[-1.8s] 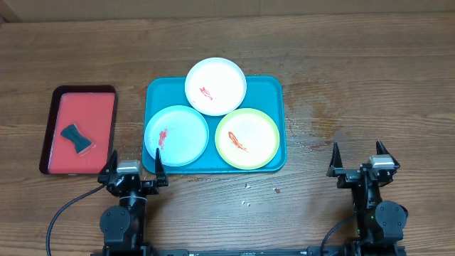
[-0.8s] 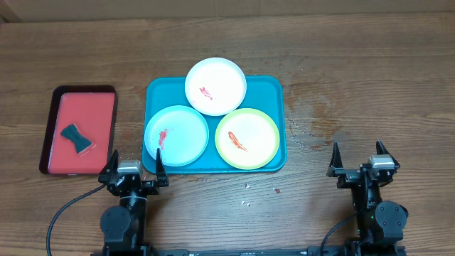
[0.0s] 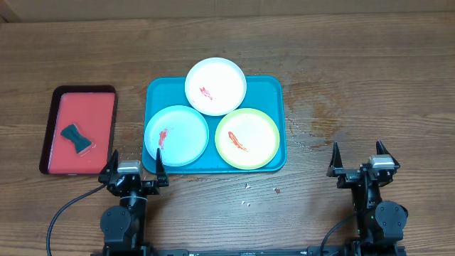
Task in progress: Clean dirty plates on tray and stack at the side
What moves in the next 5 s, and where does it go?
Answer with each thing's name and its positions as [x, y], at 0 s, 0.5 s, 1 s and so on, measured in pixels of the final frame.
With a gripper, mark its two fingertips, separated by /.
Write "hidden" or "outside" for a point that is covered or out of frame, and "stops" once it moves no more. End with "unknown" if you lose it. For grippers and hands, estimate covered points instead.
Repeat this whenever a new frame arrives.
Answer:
robot's left gripper: [117, 152]/[156, 150] [118, 152]/[156, 150] [118, 152]/[156, 150] [117, 152]/[156, 150] [123, 141]/[160, 144] [107, 133]/[148, 132] [90, 117]/[129, 101] [43, 133]/[69, 104] [57, 145]/[76, 123] [64, 139]/[82, 123] [76, 134]/[77, 133]

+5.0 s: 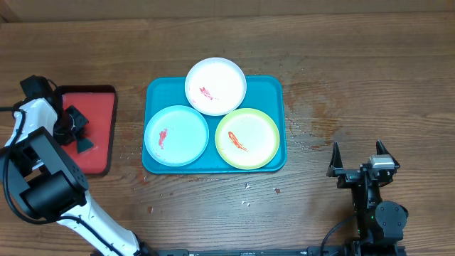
green and pink sponge: [78, 139] [81, 143] [82, 136] [79, 133] [80, 134] [80, 134] [79, 135] [71, 129] [76, 133] [71, 127] [67, 125]
robot's left gripper: [76, 134]/[77, 133] [82, 159]/[101, 141] [79, 147]/[97, 131] [68, 135]/[85, 121] [68, 145]/[93, 125] [85, 140]/[86, 140] [72, 141]/[89, 126] [79, 134]/[79, 134] [68, 121]/[68, 121] [71, 123]/[72, 123] [80, 137]/[80, 137]

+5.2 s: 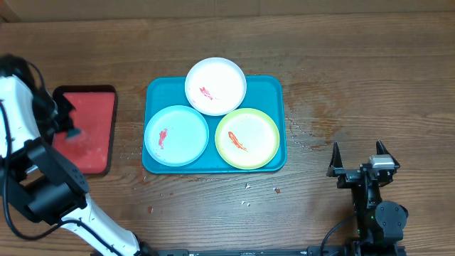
green and pink sponge: [69, 128] [111, 109] [173, 130] [182, 138] stops
robot's left gripper: [72, 128]/[72, 127] [117, 109]/[118, 109] [186, 131]/[186, 131] [177, 142]/[187, 140] [126, 88]/[150, 78] [114, 101]/[146, 88] stops
robot's right gripper: [337, 143]/[379, 141] [337, 143]/[379, 141] [337, 143]/[379, 141] [337, 143]/[379, 141] [337, 143]/[379, 141] [323, 148]/[375, 131] [328, 118]/[383, 95] [269, 70]/[296, 66] [217, 94]/[236, 91] [206, 122]/[221, 119] [211, 128]/[221, 126]

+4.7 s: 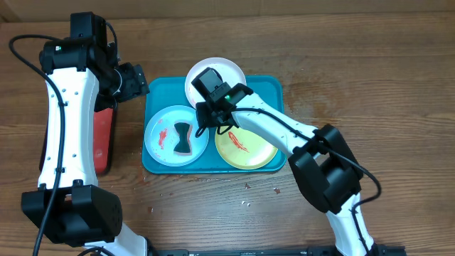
green and pink sponge: [183, 139] [182, 139] [182, 139] [182, 140] [183, 140] [184, 139] [184, 139] [185, 140] [184, 142] [170, 142] [156, 138]
robot's left gripper: [116, 102]/[146, 90] [120, 102]/[149, 91] [146, 106]/[158, 102] [169, 128]/[184, 125] [167, 135]/[179, 133] [157, 140]/[179, 135] [164, 138]/[182, 135] [176, 137]/[189, 135] [178, 139]/[187, 137] [165, 146]/[165, 146] [155, 126]/[155, 126]
robot's right gripper: [210, 124]/[223, 122] [209, 131]/[217, 129] [215, 134]/[216, 134] [216, 135]/[216, 135] [217, 133]/[218, 133] [216, 132]/[219, 131] [216, 138]/[219, 137] stops

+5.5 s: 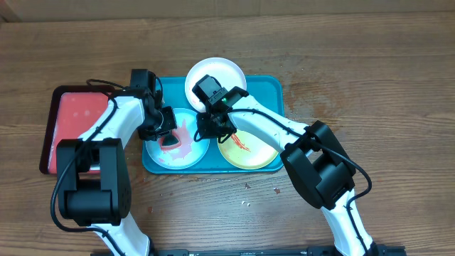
green and pink sponge: [168, 137] [159, 143] [168, 147] [179, 148] [175, 140] [155, 133] [112, 128] [68, 123] [60, 129] stops
light blue plate: [177, 139] [176, 140] [178, 140] [179, 140] [178, 139] [177, 136] [174, 123] [171, 110] [160, 110] [165, 118] [197, 87]
robot's left gripper: [167, 131]/[167, 131] [148, 142]/[148, 142] [174, 137]/[174, 137] [185, 138]/[185, 138] [176, 136]/[176, 135] [151, 125]/[151, 125] [122, 93]/[123, 93] [61, 119]/[62, 118] [52, 124]/[53, 123] stops
robot's right gripper: [218, 136]/[218, 136] [216, 137]/[216, 137] [218, 136]/[219, 136] [218, 135]/[219, 135] [218, 135]/[219, 135] [218, 135]/[218, 135] [215, 127]/[215, 127] [198, 97]/[198, 97] [180, 90]/[180, 90] [184, 97]/[184, 97] [224, 74]/[224, 74]

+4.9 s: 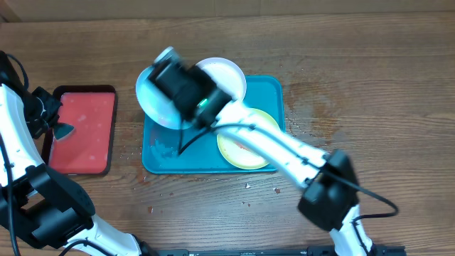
green and pink sponge: [60, 128] [62, 126] [63, 125] [64, 124] [68, 122] [68, 122] [68, 122] [69, 122] [70, 121] [71, 120] [73, 118]
light blue plate: [168, 97] [277, 62] [327, 77] [331, 81] stops
white plate: [215, 87] [215, 87] [215, 87] [215, 87] [215, 87] [215, 87] [215, 87] [214, 87] [208, 91] [199, 102] [188, 117]
robot's left gripper: [53, 123]/[53, 123] [56, 122]/[56, 121] [56, 121]/[56, 120] [57, 119]/[57, 119] [61, 116]/[61, 116] [61, 116]/[62, 116] [62, 116]/[62, 116] [62, 116]/[62, 116] [63, 116]/[63, 115] [67, 112]/[67, 112] [68, 111]/[68, 111]
robot's right gripper: [201, 81]/[201, 81] [319, 67]/[319, 67] [366, 91]/[366, 91] [341, 58]/[360, 63] [236, 62]/[262, 49] [239, 80]/[255, 70] [241, 80]/[253, 72] [239, 84]/[252, 75] [242, 81]/[242, 81] [223, 104]/[227, 103] [221, 108]/[228, 105]

